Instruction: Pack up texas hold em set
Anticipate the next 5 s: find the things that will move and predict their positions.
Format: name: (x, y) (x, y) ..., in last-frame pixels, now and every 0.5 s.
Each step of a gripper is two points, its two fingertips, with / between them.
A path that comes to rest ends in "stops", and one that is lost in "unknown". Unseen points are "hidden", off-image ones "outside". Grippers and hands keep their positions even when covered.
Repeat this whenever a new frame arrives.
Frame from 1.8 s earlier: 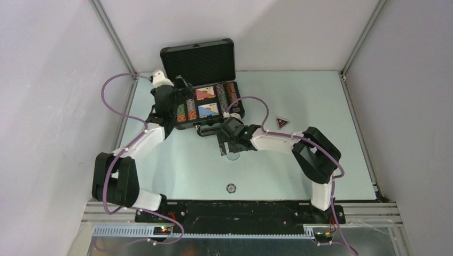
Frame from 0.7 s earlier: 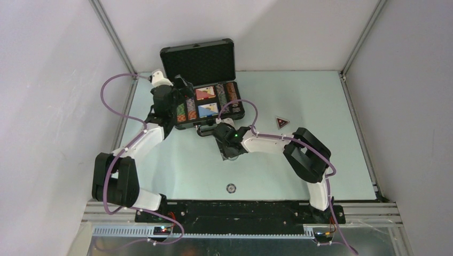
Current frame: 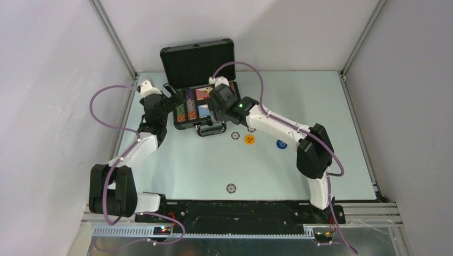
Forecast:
robot's right gripper: (215, 117)/(228, 112) (211, 99)/(222, 95) (203, 99)/(213, 94) (199, 95)/(209, 90) (201, 89)/(210, 85) (199, 89)/(211, 83) (199, 93)/(212, 87) (233, 88)/(250, 86) (274, 114)/(292, 119) (273, 109)/(289, 118) (275, 116)/(289, 126)

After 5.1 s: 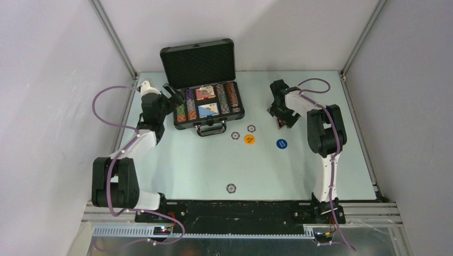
red and black triangular marker: (282, 122) (282, 122) (281, 122) (269, 110) (245, 92) (218, 88) hidden hidden hidden hidden hidden
robot's right gripper: (275, 116)/(289, 126) (278, 116)/(290, 126) (278, 118)/(288, 124) (270, 113)/(282, 117) (233, 85)/(246, 85) (213, 88)/(224, 86) (198, 96)/(209, 91) (200, 87)/(211, 82) (200, 86)/(210, 82) (198, 86)/(212, 80) (202, 91)/(219, 84)

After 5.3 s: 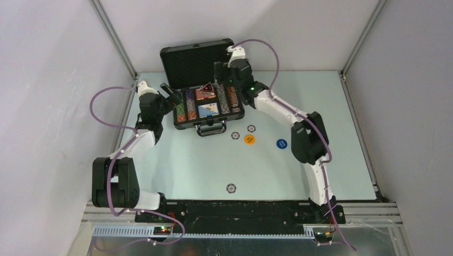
robot's right gripper: (216, 76)/(234, 74) (261, 113)/(279, 117) (274, 134)/(292, 139) (277, 139)/(293, 145) (277, 140)/(291, 144) (277, 140)/(289, 144) (274, 139)/(287, 142) (275, 140)/(286, 143) (276, 142)/(284, 144) (270, 140)/(278, 140) (271, 136)/(283, 137)

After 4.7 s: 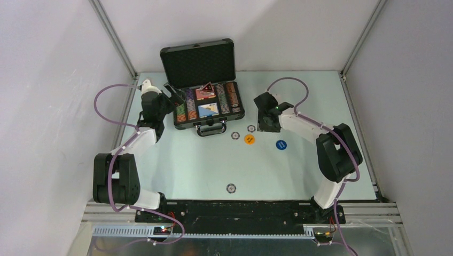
blue round blind button: (281, 145) (281, 145) (278, 145) (268, 160) (254, 189) (253, 196) stops
robot's right gripper: (263, 130)/(272, 130) (275, 142)/(288, 144) (275, 142)/(284, 144) (263, 144)/(271, 144) (249, 143)/(257, 143) (249, 145)/(261, 144) (246, 172)/(261, 171) (247, 192)/(265, 191) (243, 197)/(258, 197) (243, 198)/(259, 198) (242, 195)/(257, 194)

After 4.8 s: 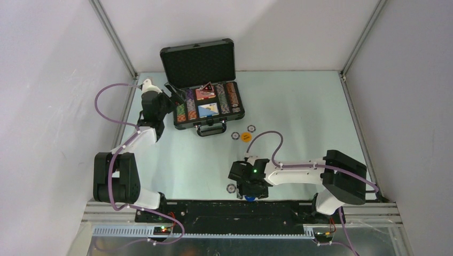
blue round blind button: (250, 196) (250, 196) (249, 194) (249, 190) (249, 190) (249, 190) (249, 190) (249, 187) (248, 178) stops
robot's right gripper: (242, 197)/(258, 197) (244, 194)/(258, 194) (244, 192)/(255, 191) (244, 172)/(257, 172) (244, 187)/(259, 186) (244, 189)/(257, 188) (245, 189)/(256, 188) (245, 187)/(255, 186) (243, 170)/(253, 170) (237, 161)/(251, 160) (241, 178)/(255, 177)

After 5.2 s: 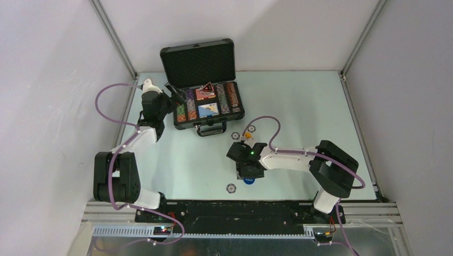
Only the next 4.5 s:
blue round blind button: (248, 179) (248, 178) hidden hidden (314, 144) (314, 144) (314, 144) (312, 143) (295, 139) hidden
robot's right gripper: (242, 178)/(255, 177) (244, 177)/(254, 176) (234, 149)/(243, 149) (265, 139)/(278, 142) (302, 133)/(315, 141) (311, 136)/(323, 146) (311, 138)/(321, 146) (311, 138)/(318, 144) (294, 138)/(301, 142) (264, 134)/(274, 137)

